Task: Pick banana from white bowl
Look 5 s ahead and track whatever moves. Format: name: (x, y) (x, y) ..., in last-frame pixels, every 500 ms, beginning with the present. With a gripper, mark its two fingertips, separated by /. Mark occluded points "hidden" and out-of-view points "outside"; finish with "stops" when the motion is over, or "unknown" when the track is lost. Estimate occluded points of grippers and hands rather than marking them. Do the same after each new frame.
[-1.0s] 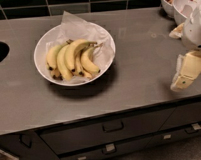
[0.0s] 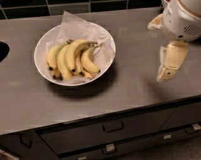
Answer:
robot gripper: (149, 27)/(159, 81) (120, 30)/(142, 79) (110, 30)/(137, 78) (97, 28)/(127, 73) (82, 27)/(116, 68) (69, 28)/(106, 64) (62, 32)/(100, 65) (58, 38)/(95, 66) (57, 43)/(91, 67) (58, 47)/(87, 68) (59, 49)/(85, 68)

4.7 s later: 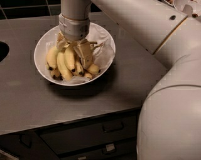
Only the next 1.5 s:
curved yellow banana: (75, 51) (74, 51) (73, 51) (70, 54)
robot gripper: (59, 49)/(86, 68) (59, 49)/(85, 68) (60, 50)/(82, 67) (64, 48)/(78, 63)

